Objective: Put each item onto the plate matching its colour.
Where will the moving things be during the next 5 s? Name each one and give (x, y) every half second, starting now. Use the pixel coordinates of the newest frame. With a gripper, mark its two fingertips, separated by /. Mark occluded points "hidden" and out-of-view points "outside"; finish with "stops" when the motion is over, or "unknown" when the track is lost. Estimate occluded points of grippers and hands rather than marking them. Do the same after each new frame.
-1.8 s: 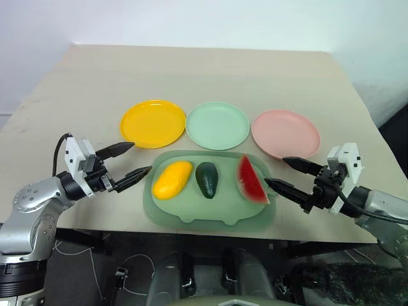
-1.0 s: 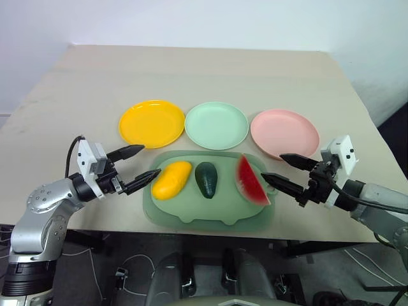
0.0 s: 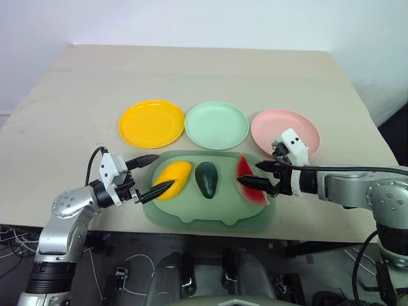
red watermelon slice: (251, 182) (251, 182) (249, 182) (248, 184) (258, 170) (275, 147) (285, 129) stops
left gripper: (159, 156)/(175, 180) (159, 153)/(175, 178) (159, 151)/(175, 175) (157, 150)/(174, 174) (156, 149)/(173, 173) (154, 148)/(171, 172) (152, 148)/(170, 172) (153, 146)/(170, 170) (154, 143)/(170, 168) (157, 142)/(173, 166) (156, 140)/(173, 164)
right gripper: (255, 165)/(237, 178) (253, 170)/(235, 185) (251, 173)/(237, 186) (249, 176)/(236, 187) (257, 162)/(243, 173) (272, 141)/(258, 152) (284, 121)/(271, 133) (259, 135)/(244, 145) (235, 149)/(217, 157) (212, 168)/(195, 173) (206, 170)/(191, 180)

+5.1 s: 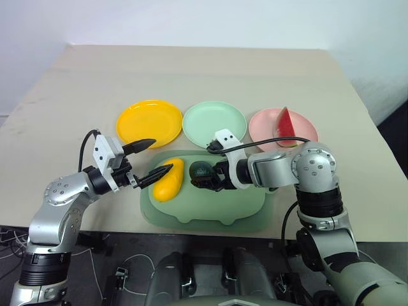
dark green avocado: (204, 175) (210, 170) (210, 138) (210, 122) (220, 122) (233, 126) (236, 127) stops
yellow mango: (168, 180) (168, 180) (168, 180) (168, 180) (168, 180) (168, 180) (168, 180) (169, 180) (174, 183) (174, 179) (175, 172)
left gripper: (156, 140)/(173, 164) (156, 140)/(173, 163) (152, 143)/(170, 166) (147, 147)/(166, 169) (141, 149)/(162, 171) (133, 150)/(157, 171) (141, 150)/(165, 168) (144, 157)/(166, 171) (151, 169)/(170, 184) (161, 167)/(178, 184) (171, 160)/(189, 178)
right gripper: (205, 170)/(191, 182) (213, 165)/(200, 177) (213, 133)/(201, 145) (212, 113)/(199, 126) (223, 103)/(205, 125) (236, 128)/(219, 149) (232, 133)/(217, 157) (233, 134)/(218, 158) (237, 134)/(221, 158) (240, 136)/(224, 161) (243, 138)/(226, 161)

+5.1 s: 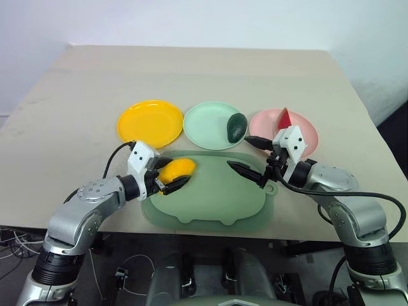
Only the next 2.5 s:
yellow mango: (176, 171) (179, 170) (145, 125) (150, 120) (149, 122) (149, 124)
left gripper: (173, 159)/(191, 177) (173, 161)/(191, 177) (136, 120)/(160, 132) (144, 115)/(164, 125) (143, 116)/(163, 128) (134, 100)/(158, 113)
right gripper: (244, 138)/(227, 161) (245, 138)/(228, 161) (238, 140)/(222, 164) (234, 145)/(219, 168) (235, 144)/(220, 168) (236, 138)/(220, 162)

